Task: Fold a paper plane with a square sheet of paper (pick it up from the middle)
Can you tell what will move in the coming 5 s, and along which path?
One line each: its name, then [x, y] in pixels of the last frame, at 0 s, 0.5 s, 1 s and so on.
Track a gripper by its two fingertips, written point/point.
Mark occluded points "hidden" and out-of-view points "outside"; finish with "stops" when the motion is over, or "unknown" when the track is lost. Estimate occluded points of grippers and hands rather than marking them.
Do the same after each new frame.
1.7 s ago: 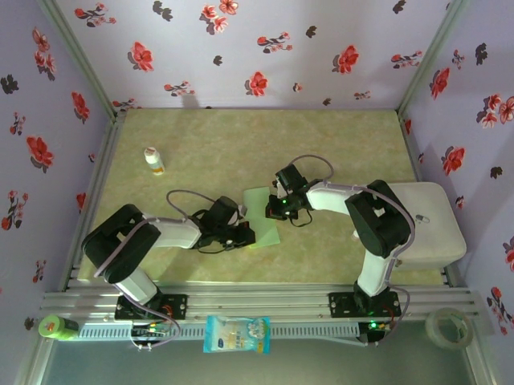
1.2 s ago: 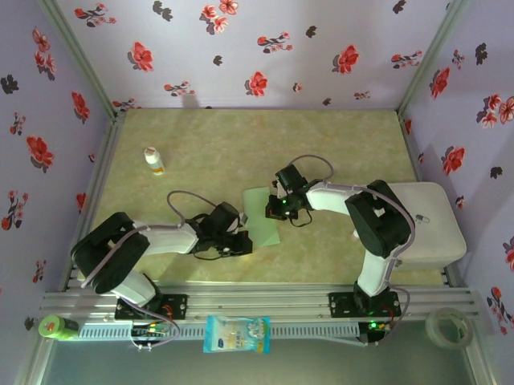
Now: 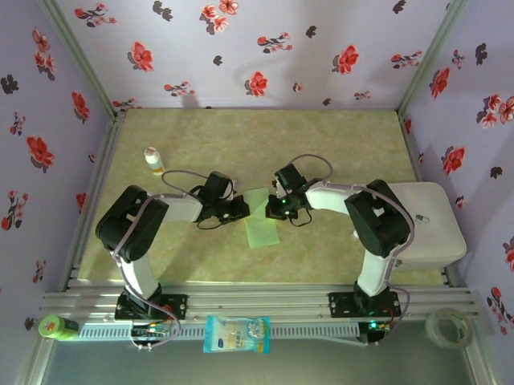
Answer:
robot's left gripper: [249, 214]/[249, 214] [248, 207]/[248, 207] [247, 207]/[247, 207] [247, 202]/[247, 202] [248, 203]/[248, 203] [246, 199]/[246, 199] [249, 198]/[249, 198] [244, 197]/[244, 197] [241, 192]/[241, 192] [239, 180]/[239, 180] [252, 205]/[252, 205]

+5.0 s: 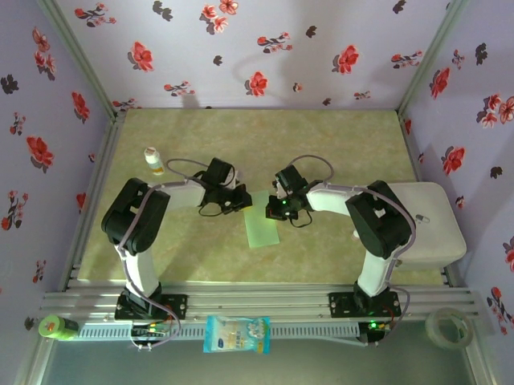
robot's left gripper: [252, 204]/[252, 204] [247, 205]/[247, 205] [244, 198]/[244, 198] [243, 194]/[243, 194] [250, 194]/[250, 194] [243, 192]/[243, 192] [243, 182]/[243, 182] [252, 212]/[252, 212] [250, 220]/[250, 220] [255, 221]/[255, 221] [253, 231]/[253, 231]

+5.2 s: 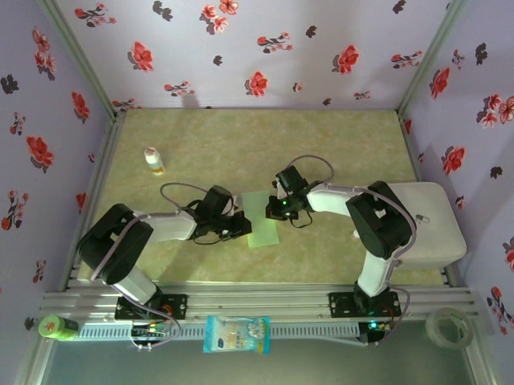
robot's left gripper: [252, 231]/[252, 231] [257, 242]/[257, 242] [250, 216]/[251, 215] [251, 191]/[252, 190] [252, 198]/[253, 197] [250, 199]/[251, 199] [250, 199]/[252, 199] [255, 194]/[256, 194] [251, 181]/[262, 177] [255, 197]/[268, 200] [266, 230]/[277, 244]
robot's right gripper: [270, 217]/[270, 217] [270, 217]/[270, 217] [269, 214]/[273, 215] [281, 214]/[289, 217] [280, 227]/[288, 232] [278, 235]/[287, 241] [272, 229]/[280, 234] [268, 217]/[274, 223] [270, 214]/[273, 217] stops

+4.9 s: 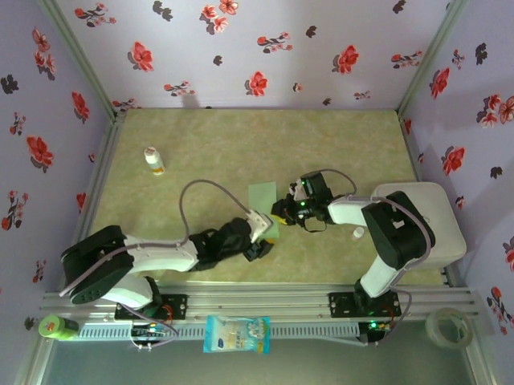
robot's left gripper: [260, 227]/[271, 239] [267, 224]/[279, 239] [270, 220]/[280, 231] [267, 224]/[273, 231] [270, 224]/[274, 229] [271, 224]/[271, 224] [270, 216]/[270, 216] [270, 219]/[270, 219] [270, 221]/[270, 221] [269, 222]/[269, 222] [264, 221]/[264, 221]
robot's right gripper: [270, 214]/[273, 216] [270, 212]/[273, 214] [271, 212]/[274, 215] [271, 211]/[274, 214] [272, 212]/[275, 215] [273, 210]/[276, 212] [287, 202]/[294, 207] [289, 223]/[290, 224] [280, 232]/[280, 232] stops

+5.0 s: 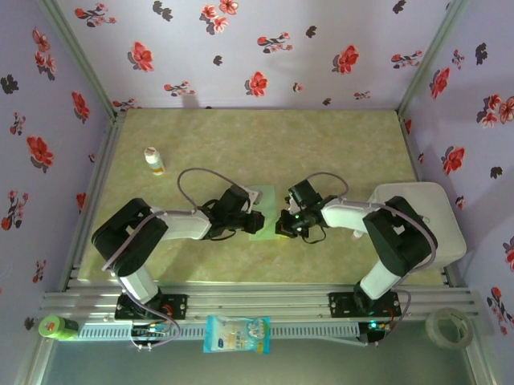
robot's left gripper: [264, 221]/[264, 221] [263, 218]/[263, 218] [262, 220]/[262, 220] [262, 220]/[262, 220] [259, 218]/[259, 218] [258, 211]/[258, 211] [257, 211]/[257, 211] [257, 211]/[257, 211] [258, 212]/[258, 212] [261, 211]/[261, 211] [262, 211]/[262, 211]

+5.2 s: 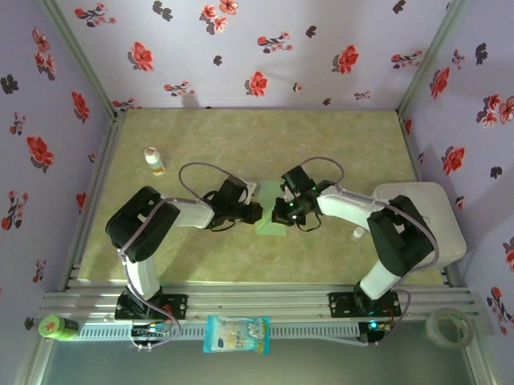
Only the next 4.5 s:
robot's right gripper: [274, 222]/[275, 222] [277, 228]/[277, 228] [282, 234]/[282, 234] [282, 234]/[282, 234] [282, 234]/[282, 234] [281, 233]/[281, 233] [281, 233]/[281, 233] [281, 233]/[281, 233] [281, 225]/[281, 225] [273, 221]/[273, 221]

